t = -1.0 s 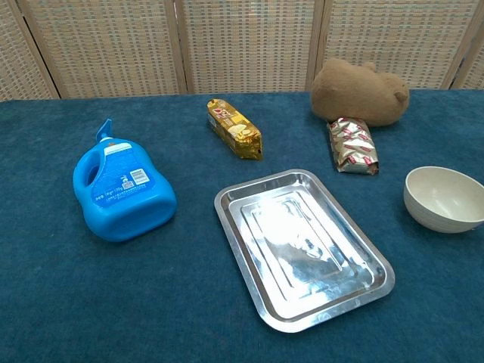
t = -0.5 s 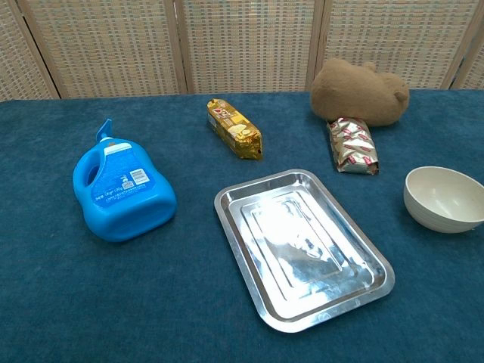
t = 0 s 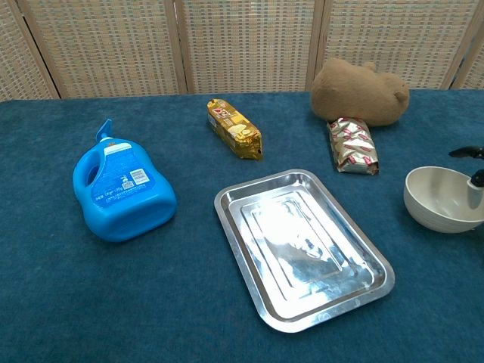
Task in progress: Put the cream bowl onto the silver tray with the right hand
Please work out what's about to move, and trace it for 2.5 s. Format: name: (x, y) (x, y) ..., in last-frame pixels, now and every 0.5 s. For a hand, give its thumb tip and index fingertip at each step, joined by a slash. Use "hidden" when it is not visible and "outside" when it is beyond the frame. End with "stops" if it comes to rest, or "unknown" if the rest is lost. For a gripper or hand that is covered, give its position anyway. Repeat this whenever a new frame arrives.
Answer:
cream bowl: (446, 199) (454, 204) (430, 161) (330, 189) (294, 214) (297, 221)
five-fingered robot hand: (478, 228)/(473, 206) (481, 235)/(482, 219) (445, 201)/(454, 186) (355, 220)/(361, 209) (324, 243)/(324, 233) (352, 247)/(263, 181)

